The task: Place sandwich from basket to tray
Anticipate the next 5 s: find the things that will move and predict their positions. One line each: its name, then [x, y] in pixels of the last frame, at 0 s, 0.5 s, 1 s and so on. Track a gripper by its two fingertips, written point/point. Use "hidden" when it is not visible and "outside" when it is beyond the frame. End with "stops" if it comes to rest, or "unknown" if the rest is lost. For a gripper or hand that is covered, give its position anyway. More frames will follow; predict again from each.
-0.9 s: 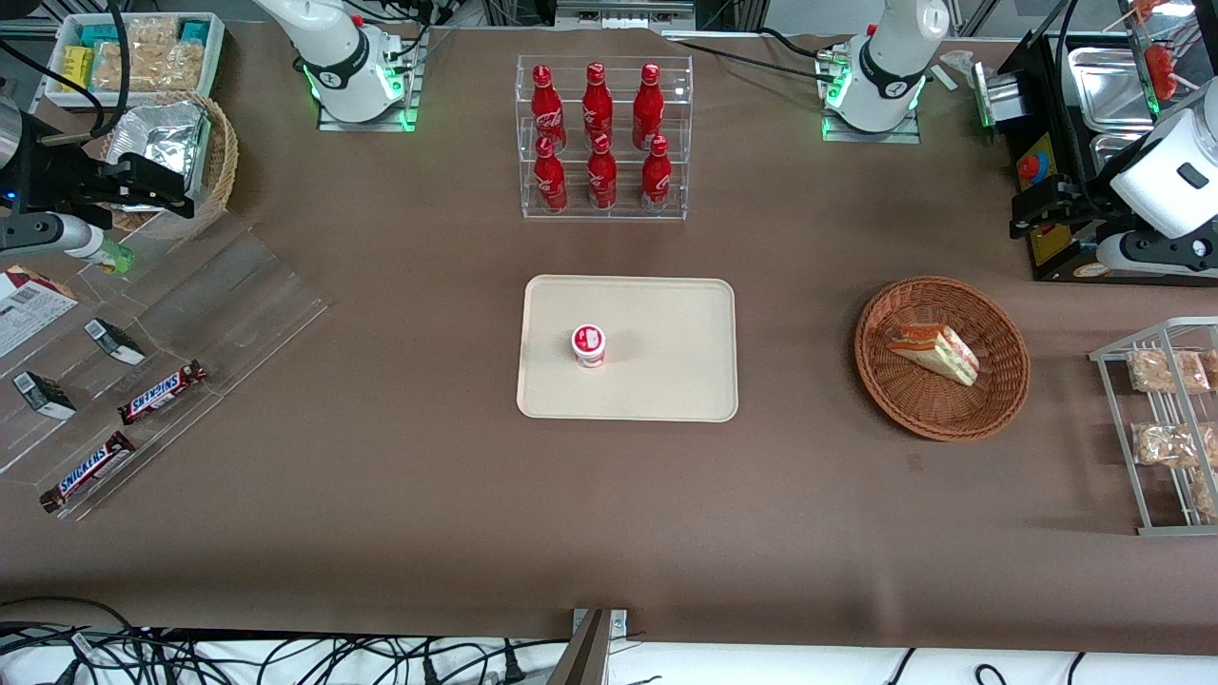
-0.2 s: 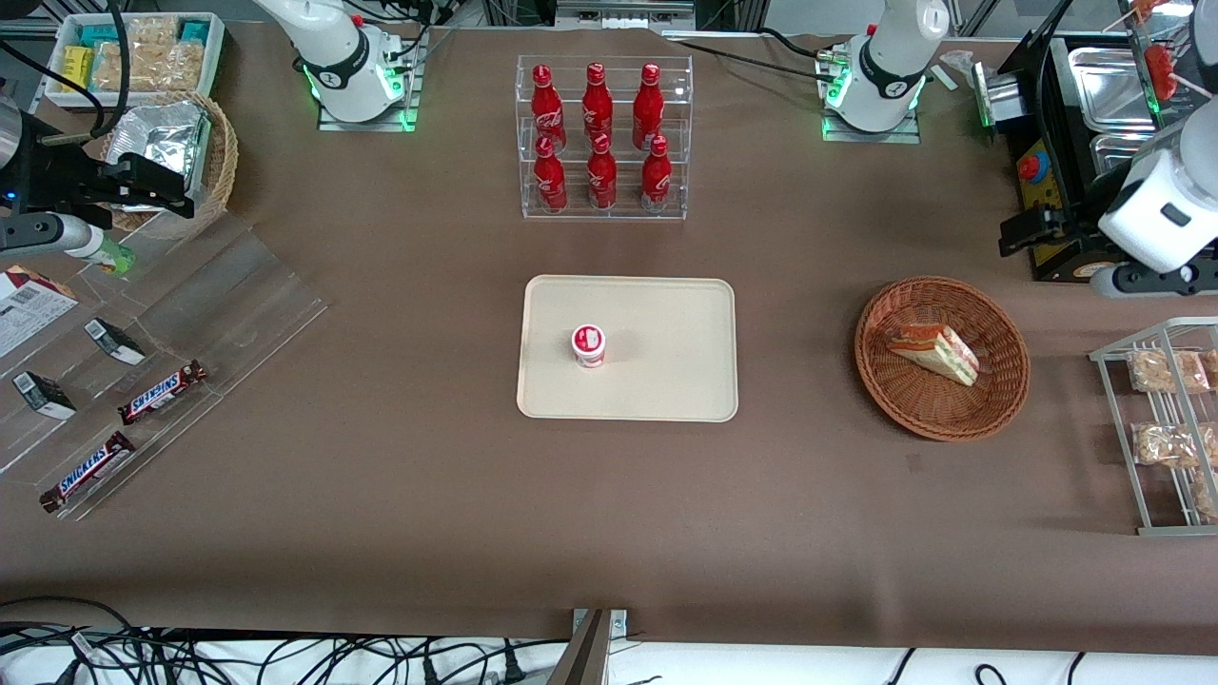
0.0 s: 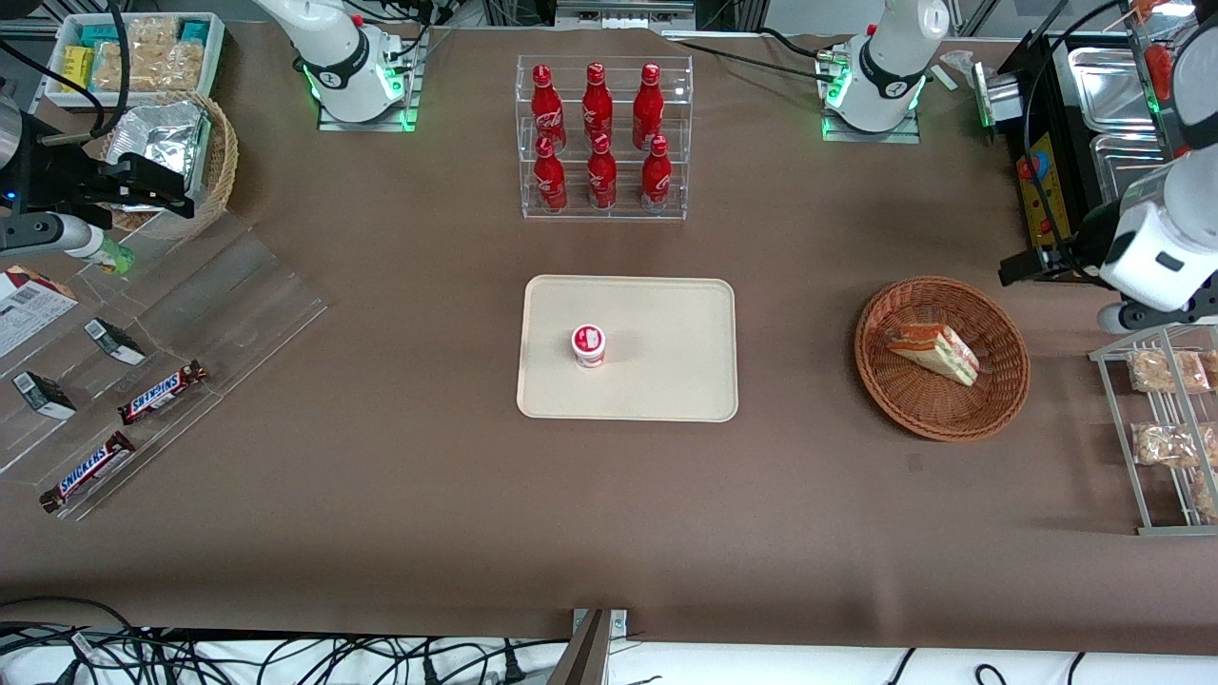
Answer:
wrapped triangular sandwich: [934, 352] [934, 352] [934, 352] [934, 352] [934, 352] [934, 352] [949, 352] [976, 337] [938, 321] [848, 320] [762, 324]
gripper: [1004, 277]/[1074, 262] [985, 325]/[1035, 288] [960, 348]/[993, 304] [947, 366]/[970, 321] [926, 369]/[947, 326] [924, 361]/[937, 337] [936, 356]/[944, 342] [979, 329]/[987, 320] [957, 313]/[970, 308] [827, 283]/[840, 283] [742, 293]/[754, 294]

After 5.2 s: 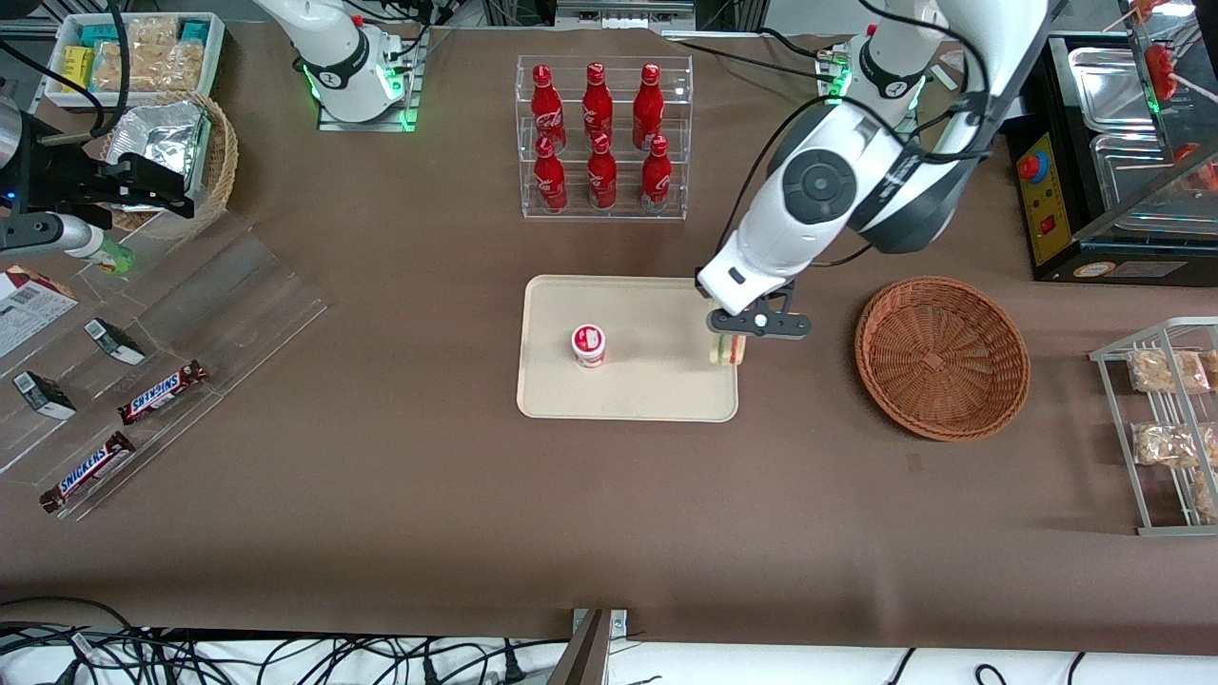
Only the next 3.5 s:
wrapped triangular sandwich: [727, 325] [694, 333] [685, 336] stops
gripper: [720, 302]/[732, 303] [685, 317]/[696, 318] [679, 317]/[689, 318] [667, 321]/[699, 322] [675, 339]/[729, 335] [781, 342]/[843, 315] [854, 322]/[919, 293] [983, 288]/[1055, 274]

